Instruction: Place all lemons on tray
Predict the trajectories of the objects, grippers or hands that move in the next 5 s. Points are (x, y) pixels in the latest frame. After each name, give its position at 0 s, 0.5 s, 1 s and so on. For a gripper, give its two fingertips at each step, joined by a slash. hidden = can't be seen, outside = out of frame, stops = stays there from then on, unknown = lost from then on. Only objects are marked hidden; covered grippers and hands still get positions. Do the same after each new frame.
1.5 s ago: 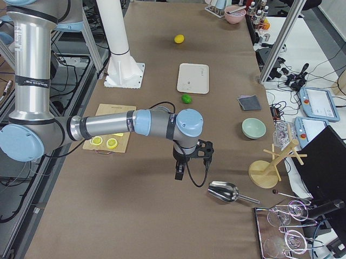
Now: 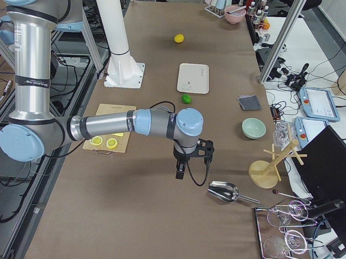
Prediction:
robot's left gripper: outside outside outside outside outside outside outside/(207, 3) (205, 3)/(207, 6) (203, 9)/(205, 11) (202, 10)/(204, 13) (202, 12)/(204, 15)
robot's right gripper: (182, 156)/(179, 175) (183, 155)/(180, 174) (187, 146)/(187, 164) (190, 141)/(190, 159) (196, 134)/(198, 153) (198, 123)/(202, 140) (201, 106)/(202, 120) (197, 92)/(195, 104) (190, 90)/(186, 101) (189, 87)/(185, 97) (190, 91)/(185, 101)

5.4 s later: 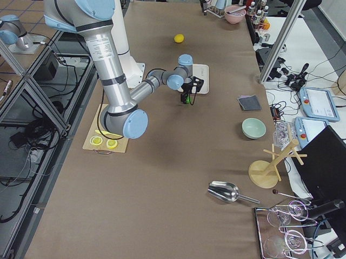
green lime: (187, 99) (187, 99) (192, 94) (199, 89) (202, 86) (203, 85) (203, 84) (203, 84) (203, 83) (202, 81) (201, 79)
robot's left gripper: (202, 13)/(204, 16) (201, 14)/(203, 17) (200, 19)/(203, 22) (196, 25)/(199, 29) (186, 26)/(190, 30) (181, 30)/(186, 34) (178, 33)/(183, 38) (176, 35)/(181, 40) (176, 38)/(179, 41) (180, 35)/(183, 37) (188, 43)/(190, 45)
robot's right gripper: (190, 94)/(185, 103) (190, 95)/(186, 102) (197, 94)/(193, 100) (203, 87)/(200, 93) (205, 82)/(202, 88) (205, 82)/(202, 88) (205, 82)/(202, 88) (206, 82)/(203, 88) (206, 81)/(203, 87) (205, 77)/(202, 84) (203, 75)/(202, 82)

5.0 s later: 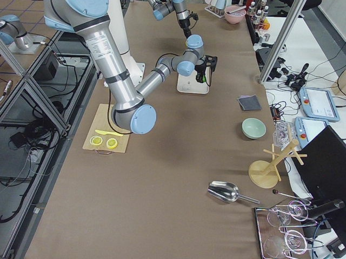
green lime: (201, 79) (198, 80) (195, 82) (193, 83) (192, 84) (192, 84) (192, 84) hidden hidden (192, 84) (192, 84)
yellow lemon: hidden hidden (198, 58) (198, 60) (197, 62) hidden hidden hidden (194, 69) stops
robot's left gripper: (188, 42)/(190, 44) (195, 54)/(197, 56) (195, 57)/(197, 60) (194, 59)/(196, 62) (193, 64)/(194, 67) (190, 67)/(192, 70) (194, 60)/(195, 65) (203, 43)/(202, 48) (208, 29)/(207, 34) (205, 20)/(203, 26) (200, 5)/(198, 11)
robot's right gripper: (203, 75)/(202, 82) (202, 75)/(201, 82) (197, 78)/(197, 85) (194, 79)/(194, 86) (196, 74)/(195, 84) (202, 68)/(200, 79) (207, 66)/(205, 78) (212, 71)/(211, 83) (214, 86)/(217, 99) (218, 103)/(221, 117) (208, 125)/(211, 141)

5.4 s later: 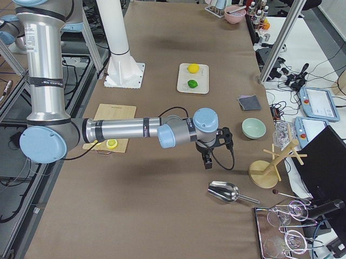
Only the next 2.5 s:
robot's left gripper: outside/(196, 4) outside/(196, 0) outside stops
robot's right gripper: (203, 147)/(207, 165) (190, 160)/(193, 179) (180, 159)/(180, 179) stops

